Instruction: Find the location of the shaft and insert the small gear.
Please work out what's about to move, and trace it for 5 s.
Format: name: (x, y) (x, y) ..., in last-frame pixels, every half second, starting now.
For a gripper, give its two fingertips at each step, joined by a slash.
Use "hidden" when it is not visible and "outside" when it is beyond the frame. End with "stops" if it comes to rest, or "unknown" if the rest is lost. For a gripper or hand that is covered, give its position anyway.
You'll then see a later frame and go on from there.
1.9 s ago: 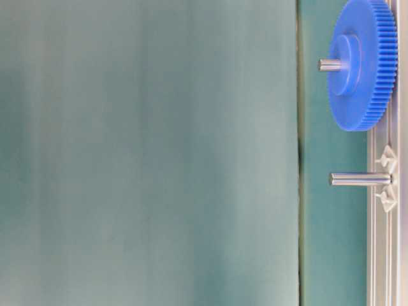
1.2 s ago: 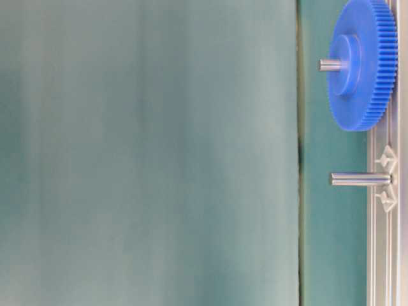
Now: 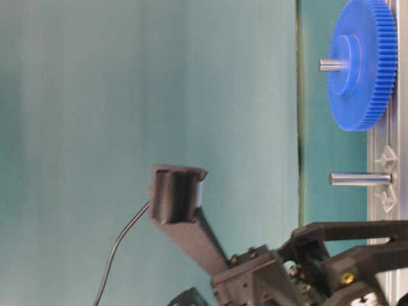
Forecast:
small blue gear: hidden hidden hidden hidden hidden hidden (314, 181) (324, 174) (330, 172) (329, 182) (329, 179)
black robot gripper: (407, 250)/(407, 229) (407, 255)/(407, 234) (407, 238)/(407, 224) (407, 239)/(407, 225) (400, 227)/(400, 220) (363, 208)/(360, 202) (325, 190)/(319, 185) (322, 173)/(314, 169) (329, 169)/(321, 165) (331, 185)/(321, 180) (329, 175)/(321, 172)

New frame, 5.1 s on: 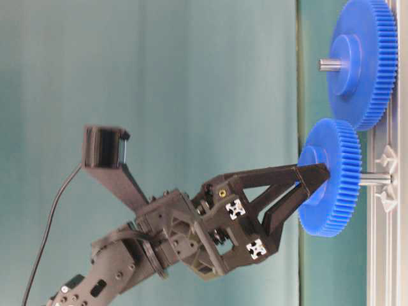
small blue gear: (330, 177) (329, 179) (328, 180) (321, 194) (328, 187) (334, 174) (329, 181) (331, 176) (329, 179) stops
black robot gripper: (329, 171)/(321, 169) (329, 173)/(321, 170) (328, 178)/(320, 174) (318, 192)/(310, 188) (323, 174)/(316, 172) (337, 153)/(329, 151) (328, 173)/(320, 169) (332, 162)/(324, 158) (329, 172)/(320, 166) (328, 180)/(318, 173) (326, 177)/(316, 168)

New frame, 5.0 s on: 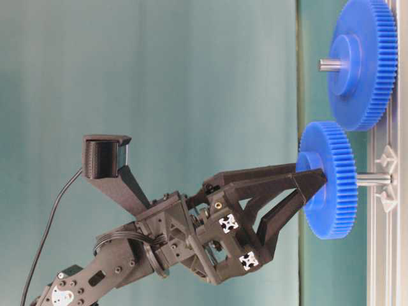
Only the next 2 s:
black robot gripper: (326, 177)/(316, 168) (326, 185)/(315, 173) (316, 189)/(307, 180) (305, 193)/(299, 187) (298, 195)/(295, 191)

